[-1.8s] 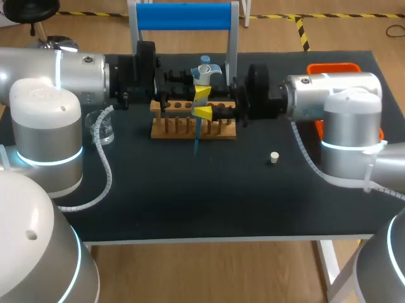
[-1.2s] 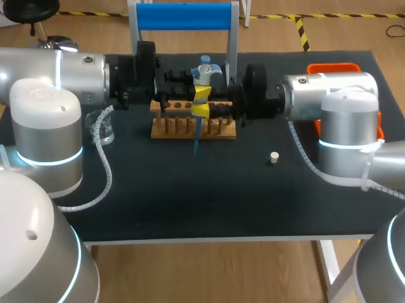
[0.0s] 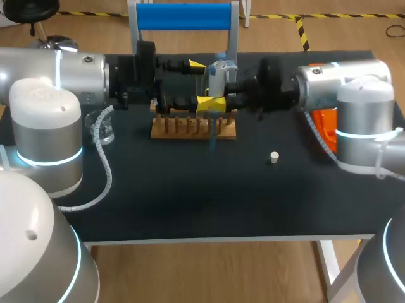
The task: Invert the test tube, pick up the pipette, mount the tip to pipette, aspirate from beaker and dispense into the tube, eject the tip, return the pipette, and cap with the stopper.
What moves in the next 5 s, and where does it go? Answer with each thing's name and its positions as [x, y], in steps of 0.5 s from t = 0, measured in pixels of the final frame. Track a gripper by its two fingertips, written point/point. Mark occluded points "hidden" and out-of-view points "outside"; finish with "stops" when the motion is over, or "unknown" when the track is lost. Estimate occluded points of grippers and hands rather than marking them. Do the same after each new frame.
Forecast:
white and blue pipette: [217, 92] [247, 78] [278, 65] [309, 53] [341, 40] [362, 36] [372, 36] [379, 36] [384, 36] [387, 36] [388, 37]
clear pipette tip: [212, 146] [239, 132] [266, 119] [293, 107] [320, 94] [339, 91] [349, 93] [356, 92] [359, 90] stops
robot's right gripper: [204, 102]/[203, 95] [231, 91]/[229, 84] [268, 75]/[266, 68] [301, 60]/[299, 54] [330, 45]/[328, 39] [352, 41]/[351, 35] [360, 42]/[358, 37] [365, 45]/[362, 39] [372, 45]/[369, 39] [377, 45]/[373, 38] [377, 45]/[373, 39]

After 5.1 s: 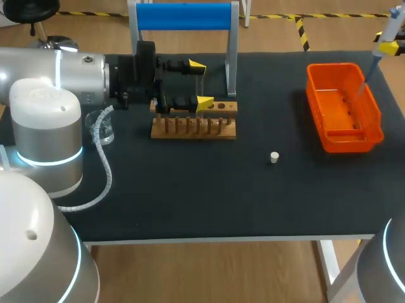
robot's left gripper: [206, 70]/[213, 98] [206, 70]/[213, 98] [206, 68]/[214, 96] [242, 44]/[254, 70] [292, 23]/[304, 48] [324, 11]/[337, 33] [339, 20]/[342, 24] [341, 21]/[341, 21] [353, 13]/[353, 13] outside outside

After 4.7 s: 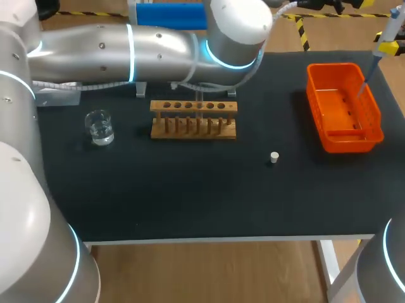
clear pipette tip: [361, 90] [361, 90] [361, 90] [361, 90] [361, 91] [361, 91] [361, 92] [362, 93] [363, 94] [352, 107] [336, 126]
robot's left gripper: outside outside outside [401, 1]/[401, 1] [402, 2]/[402, 2] [403, 4]/[403, 4] [400, 5]/[400, 5] [399, 8]/[399, 8] [397, 12]/[397, 12] stops

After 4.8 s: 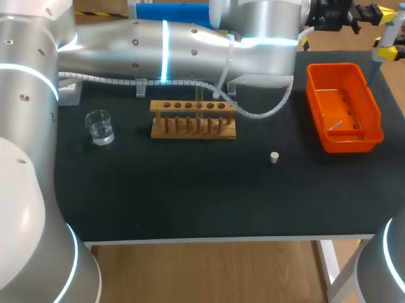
robot's left gripper: [395, 15]/[395, 15] outside/[393, 0] outside/[386, 3] outside/[361, 16] [318, 14]/[329, 37] [287, 39]/[299, 62] [271, 49]/[285, 72] [269, 48]/[282, 74] [243, 56]/[253, 81] [233, 63]/[243, 88] [231, 64]/[242, 88]

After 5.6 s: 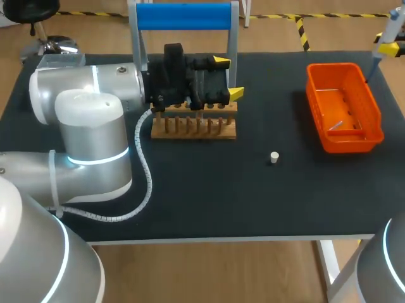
white and blue pipette: [388, 38] [368, 56] [331, 71] [303, 79] [275, 88] [252, 90] [240, 87] [235, 85] stops
robot's left gripper: [232, 64]/[243, 88] [232, 64]/[243, 88] [231, 64]/[243, 88] [231, 64]/[243, 88] [231, 64]/[243, 88] [231, 64]/[243, 88] [231, 64]/[243, 88] [232, 66]/[242, 86] [234, 70]/[240, 81] stops
robot's right gripper: [377, 47]/[374, 40] [356, 67]/[352, 60] [317, 82]/[313, 75] [284, 93]/[280, 86] [261, 103]/[257, 96] [241, 104]/[238, 97] [229, 98]/[226, 92] [224, 98]/[221, 91] [221, 97]/[218, 90] [221, 99]/[217, 91] [242, 102]/[232, 79]

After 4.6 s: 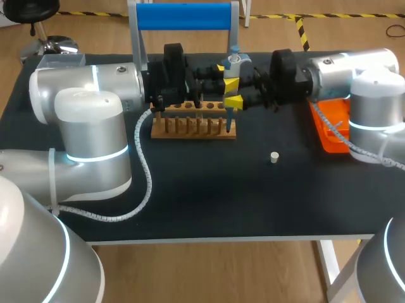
white and blue pipette: [232, 85] [232, 85] [232, 85] [232, 85] [232, 85] [232, 85] [232, 85] [232, 85] [232, 85] [200, 78] [163, 64]
robot's left gripper: [235, 72]/[239, 79] [235, 72]/[239, 79] [235, 72]/[239, 79] [235, 72]/[239, 79] [235, 72]/[239, 79] [235, 72]/[239, 79] [235, 72]/[239, 79] [235, 72]/[239, 79] [235, 72]/[239, 79] [203, 65]/[208, 70] [163, 50]/[170, 55]
robot's right gripper: [222, 101]/[217, 89] [250, 100]/[241, 77] [268, 72]/[267, 51] [244, 39]/[250, 19] [222, 30]/[230, 11] [207, 31]/[216, 12] [201, 35]/[210, 15] stops

